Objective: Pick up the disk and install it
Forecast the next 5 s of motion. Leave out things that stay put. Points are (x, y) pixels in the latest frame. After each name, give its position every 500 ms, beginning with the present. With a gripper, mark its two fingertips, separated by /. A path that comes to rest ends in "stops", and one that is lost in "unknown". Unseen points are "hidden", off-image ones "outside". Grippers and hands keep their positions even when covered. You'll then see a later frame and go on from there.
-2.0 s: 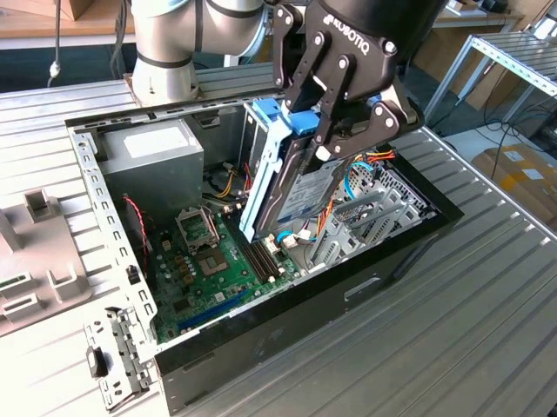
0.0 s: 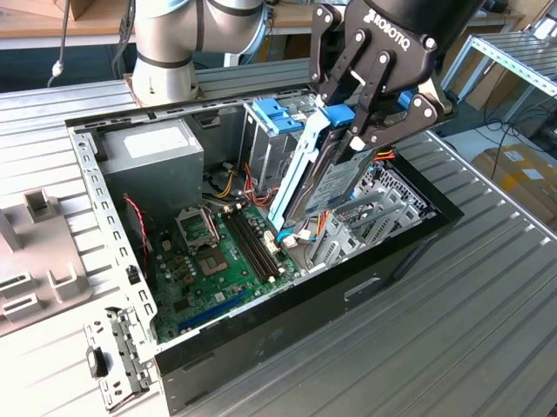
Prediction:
hard disk in blue caddy: (336, 159) (342, 157) (347, 156) (351, 155) (358, 153) (363, 151) (368, 150) (375, 150) (382, 150) (387, 150) (390, 149)
gripper: (325, 139)/(342, 159) (330, 138)/(348, 157) (335, 136)/(353, 156) (339, 135)/(356, 154) (343, 133)/(361, 153) (351, 131)/(369, 150) (356, 129)/(374, 148) (362, 129)/(379, 148) (370, 130)/(388, 149) (375, 130)/(392, 148) (379, 128)/(397, 147)

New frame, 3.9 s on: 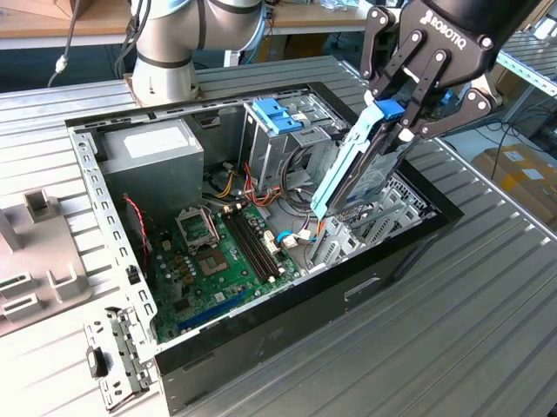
hard disk in blue caddy: (381, 150) (386, 150) (390, 149) (392, 148) (395, 148) (397, 147) (399, 147) (401, 146) (403, 146) (406, 145) (411, 144)
gripper: (368, 130)/(386, 149) (373, 130)/(391, 148) (379, 129)/(396, 147) (382, 127)/(400, 146) (384, 127)/(402, 145) (386, 127)/(404, 144) (388, 126)/(405, 144) (389, 126)/(407, 144) (391, 125)/(408, 143) (394, 125)/(412, 142) (397, 124)/(415, 141)

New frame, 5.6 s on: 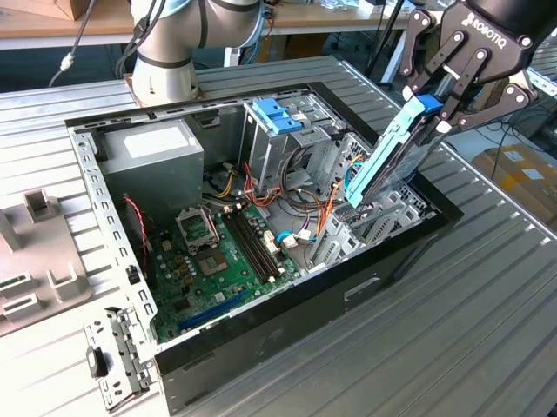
hard disk in blue caddy: (416, 142) (423, 140) (429, 140) (435, 140) (440, 138) (443, 138) (445, 137) (445, 137) (439, 139) (435, 140) (432, 142)
gripper: (405, 121)/(423, 138) (413, 119)/(430, 136) (419, 119)/(437, 135) (425, 118)/(442, 135) (431, 117)/(448, 133) (435, 116)/(452, 131) (435, 115)/(452, 131) (435, 115)/(452, 131) (428, 118)/(445, 134) (424, 119)/(441, 136) (421, 121)/(438, 137)

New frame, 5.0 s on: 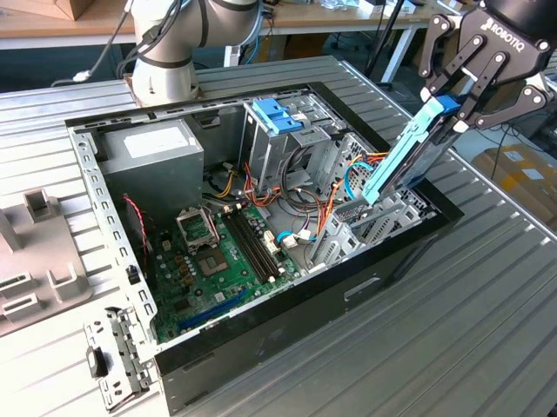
hard disk in blue caddy: (432, 142) (431, 143) (429, 145) (422, 149) (413, 152) (413, 153) stops
gripper: (421, 121)/(438, 137) (421, 122)/(438, 138) (419, 124)/(436, 140) (413, 127)/(430, 144) (406, 130)/(423, 147) (406, 131)/(423, 148) stops

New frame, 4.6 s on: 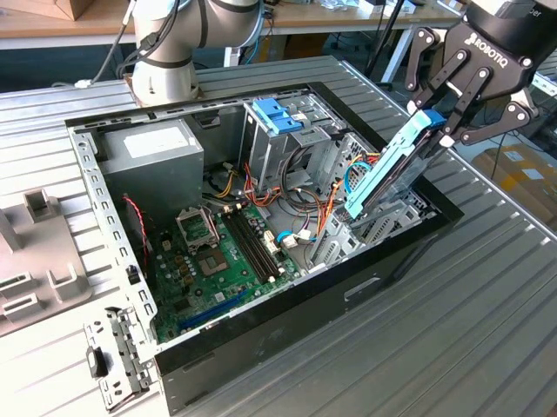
hard disk in blue caddy: (414, 156) (415, 157) (415, 157) (413, 158) (410, 158) (408, 159) (406, 160) (404, 162) (403, 164) (402, 166) (400, 168)
gripper: (408, 134)/(425, 151) (409, 134)/(426, 152) (409, 136)/(426, 153) (407, 136)/(424, 153) (403, 135)/(420, 151) (401, 136)/(417, 152) (400, 138)/(416, 154) (399, 140)/(415, 157) (398, 142)/(413, 159) (396, 146)/(411, 162) (395, 148)/(409, 165)

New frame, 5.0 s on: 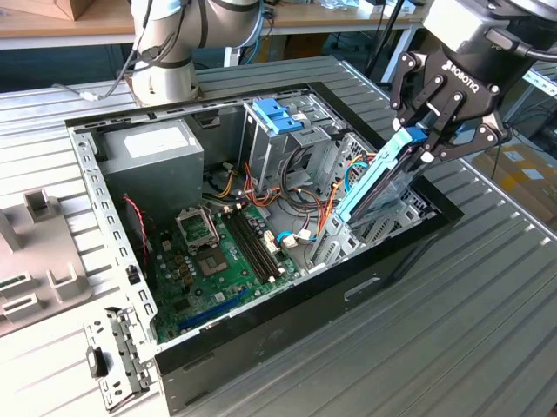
hard disk in blue caddy: (400, 168) (399, 169) (394, 175) (384, 188) (374, 201) (364, 214) (353, 227) stops
gripper: (395, 148)/(409, 165) (393, 151)/(408, 167) (393, 151)/(408, 167) (391, 148)/(410, 169) (391, 148)/(410, 169) (395, 153)/(405, 165) (400, 159)/(400, 160) (400, 159)/(400, 160) (399, 161)/(399, 161) (396, 167)/(396, 167) (393, 172)/(394, 173)

